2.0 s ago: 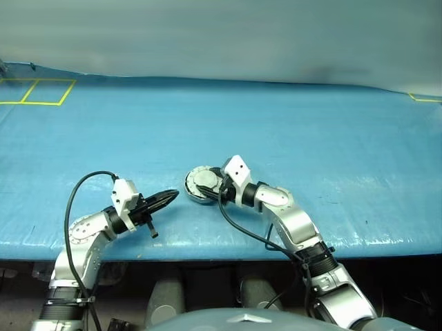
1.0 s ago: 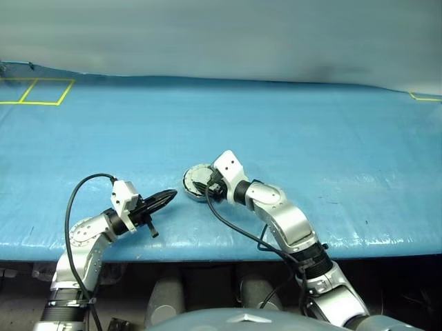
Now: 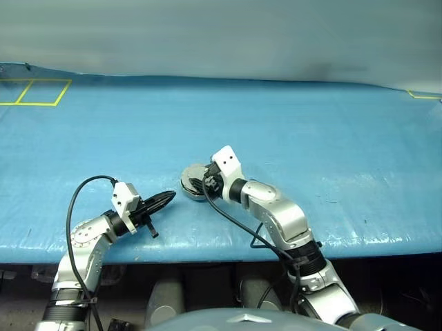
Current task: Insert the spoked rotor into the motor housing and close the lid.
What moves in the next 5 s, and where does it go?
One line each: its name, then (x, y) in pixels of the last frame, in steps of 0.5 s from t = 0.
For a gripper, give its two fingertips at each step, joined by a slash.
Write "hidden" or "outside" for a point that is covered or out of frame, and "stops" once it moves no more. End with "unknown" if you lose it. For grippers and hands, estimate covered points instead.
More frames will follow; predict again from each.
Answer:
left gripper: (174, 192)/(175, 194) (173, 192)/(175, 194) (173, 192)/(174, 194) (172, 193)/(173, 194) (171, 193)/(172, 194) (172, 190)/(173, 191) (173, 184)/(175, 186) (177, 179)/(178, 181) (179, 180)/(180, 182) stops
right gripper: (189, 179)/(206, 166) (187, 181)/(204, 168) (184, 181)/(202, 170) (184, 181)/(202, 170) (181, 183)/(198, 171) (180, 183)/(198, 172) (180, 185)/(198, 172) (180, 185)/(198, 173) (183, 186)/(200, 173) (188, 185)/(209, 173) (199, 181)/(220, 174)

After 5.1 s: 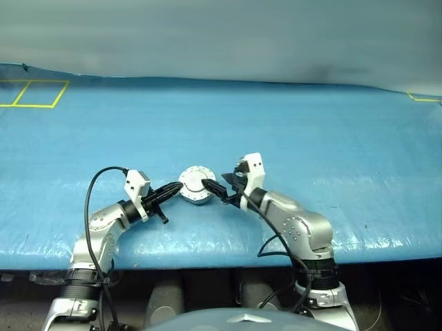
round silver lid: (197, 182) (197, 182) (195, 182) (195, 182) (193, 182) (192, 175) (196, 158) (196, 146) (182, 151) (168, 153) (151, 154)
round metal motor housing: (198, 186) (198, 186) (195, 186) (195, 186) (194, 186) (193, 179) (197, 163) (197, 151) (183, 155) (169, 157) (152, 157)
left gripper: (182, 183)/(183, 185) (181, 184)/(182, 186) (180, 184)/(181, 186) (180, 184)/(181, 186) (179, 185)/(181, 187) (179, 181)/(180, 184) (180, 171)/(180, 176) (181, 160)/(180, 168) (183, 146)/(181, 161) (173, 143)/(171, 159) (154, 144)/(154, 159)
right gripper: (202, 181)/(222, 174) (218, 181)/(220, 185) (208, 181)/(214, 190) (205, 180)/(211, 190) (205, 183)/(209, 190) (206, 175)/(210, 183) (211, 160)/(214, 168) (213, 148)/(214, 157) (200, 152)/(203, 160) (197, 158)/(203, 164) (200, 165)/(208, 167)

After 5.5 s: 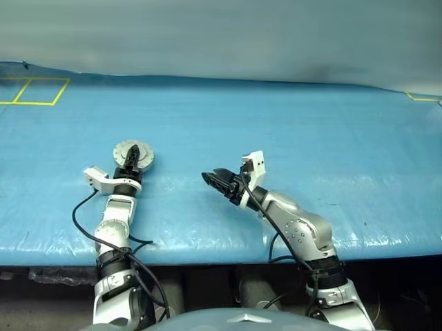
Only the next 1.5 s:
round silver lid: (133, 154) (124, 146) (111, 155) (122, 152)
round metal motor housing: (135, 157) (126, 149) (113, 159) (123, 156)
left gripper: (136, 145)/(137, 159) (126, 135)/(128, 148) (82, 150)/(86, 159) (110, 124)/(133, 126)
right gripper: (202, 173)/(213, 170) (199, 174)/(211, 169) (199, 175)/(211, 170) (215, 167)/(228, 157)

